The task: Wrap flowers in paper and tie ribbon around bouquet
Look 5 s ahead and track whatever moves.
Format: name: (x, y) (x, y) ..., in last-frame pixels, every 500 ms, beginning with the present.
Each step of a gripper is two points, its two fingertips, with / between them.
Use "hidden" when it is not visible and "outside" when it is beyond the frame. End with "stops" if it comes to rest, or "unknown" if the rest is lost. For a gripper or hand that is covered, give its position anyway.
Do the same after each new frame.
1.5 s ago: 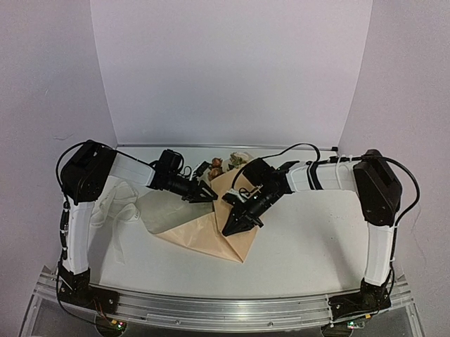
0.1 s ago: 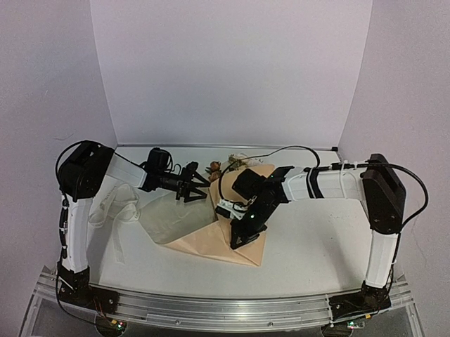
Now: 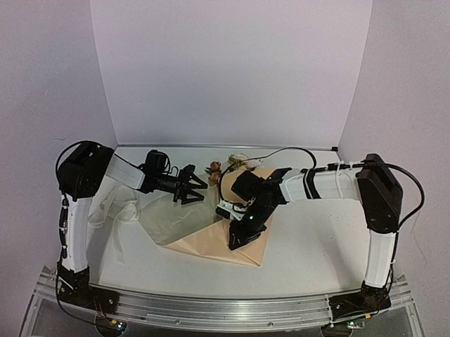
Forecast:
left gripper: (204, 199)/(207, 186) (213, 196)/(218, 184) (222, 194)/(229, 182) (228, 201)/(235, 193) (232, 202)/(234, 199) (223, 197)/(225, 194) (217, 204)/(219, 201) (211, 210)/(212, 207) (217, 225)/(219, 222) (224, 239)/(226, 236) (229, 250)/(231, 247)
right gripper: (229, 247)/(232, 250) (244, 240)/(256, 242) (260, 232)/(279, 234) (258, 230)/(276, 232) (257, 230)/(278, 233) (257, 225)/(275, 230) (252, 234)/(263, 237) (247, 242)/(251, 245) (246, 241)/(250, 245) (245, 241)/(249, 245) (246, 235)/(250, 239)

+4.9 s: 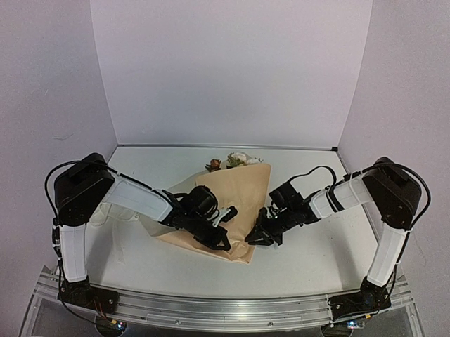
left gripper: (229, 250)/(231, 247) (229, 250)/(231, 247) (229, 250)/(232, 247) (226, 250)/(229, 247) (217, 251)/(220, 248) (208, 251)/(210, 248) (205, 251)/(207, 248) (204, 252)/(206, 249) (207, 256)/(209, 254) (200, 258)/(202, 256) (180, 256)/(183, 253)
right gripper: (245, 240)/(249, 244) (251, 215)/(254, 220) (257, 190)/(260, 195) (258, 182)/(261, 187) (250, 207)/(255, 211) (241, 233)/(248, 236) (229, 248)/(236, 249) (226, 261)/(233, 262) stops

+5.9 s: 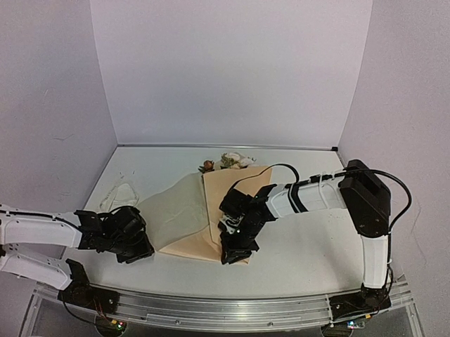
peach wrapping paper: (208, 212) (208, 212) (208, 212) (208, 212) (212, 209) (217, 207) (221, 204) (224, 203) (228, 202) (232, 205) (235, 209)
left gripper: (150, 256)/(154, 251) (156, 256)/(163, 247) (163, 257)/(172, 244) (165, 252)/(169, 246) (175, 244)/(178, 239) (185, 235)/(187, 231) (195, 227)/(196, 223) (206, 226)/(207, 223) (217, 225)/(218, 223) (230, 233)/(232, 230) (241, 240)/(243, 238)
right gripper: (222, 263)/(229, 264) (220, 253)/(226, 253) (217, 243)/(224, 243) (214, 249)/(221, 248) (212, 250)/(218, 250) (210, 252)/(215, 253) (208, 254)/(212, 256) (227, 250)/(233, 251) (248, 246)/(254, 246) (257, 239)/(266, 240) (261, 231)/(273, 234)

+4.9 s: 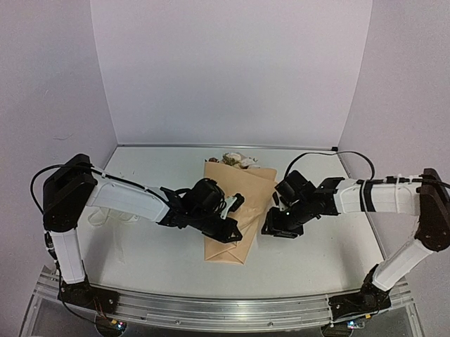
left gripper: (240, 240)/(243, 237) (241, 241)/(244, 238) (242, 243)/(245, 240) (239, 236)/(241, 233) (227, 236)/(229, 233) (222, 252)/(224, 249) (227, 256)/(229, 253) (229, 257)/(231, 254) (228, 255)/(230, 252) (226, 251)/(228, 247) (219, 241)/(221, 238)
right gripper: (262, 233)/(274, 236) (258, 221)/(271, 227) (256, 211)/(268, 218) (255, 207)/(260, 210) (253, 207)/(257, 210) (256, 212)/(261, 215) (261, 215)/(269, 218) (247, 225)/(252, 228) (240, 236)/(244, 239) (240, 246)/(244, 249) (241, 246)/(244, 249)

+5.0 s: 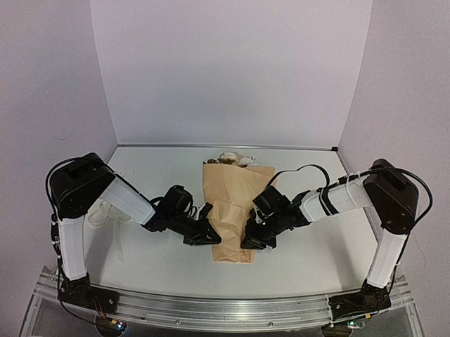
left gripper: (219, 243)/(221, 240) (212, 218)/(214, 215) (203, 199)/(206, 196) (194, 184)/(197, 181) (198, 185)/(200, 181) (204, 189)/(207, 185) (211, 194)/(214, 190) (203, 180)/(206, 176) (193, 164)/(196, 159) (173, 155)/(178, 146) (135, 206)/(146, 195)
right gripper: (240, 246)/(244, 249) (241, 246)/(244, 249) (241, 246)/(244, 249) (241, 246)/(245, 249) (241, 246)/(245, 249) (241, 246)/(245, 249) (241, 246)/(245, 249) (241, 245)/(245, 248) (242, 240)/(246, 243) (248, 223)/(254, 226) (253, 240)/(258, 243)

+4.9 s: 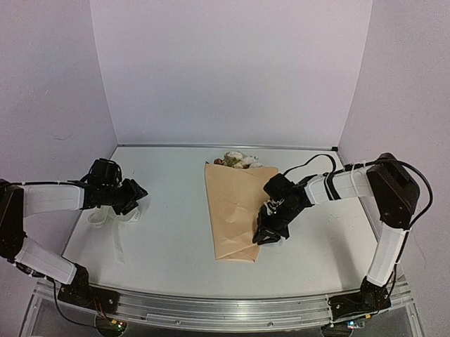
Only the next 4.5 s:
white ribbon: (116, 210) (116, 210) (116, 210) (116, 210) (117, 211) (125, 209) (146, 205) (157, 204) stops
left gripper: (138, 205)/(148, 194) (124, 212)/(137, 199) (111, 219)/(127, 205) (107, 224)/(123, 211) (116, 225)/(124, 218) (143, 210)/(146, 206) (190, 182)/(192, 179) (216, 176)/(217, 173) (222, 173)/(223, 169) (222, 172)/(224, 168)
right gripper: (253, 242)/(258, 244) (251, 235)/(257, 238) (250, 229)/(257, 232) (248, 224)/(257, 227) (247, 220)/(259, 223) (247, 215)/(258, 217) (231, 204)/(237, 207) (222, 194)/(227, 198) (217, 195)/(222, 199) (212, 192)/(217, 195)

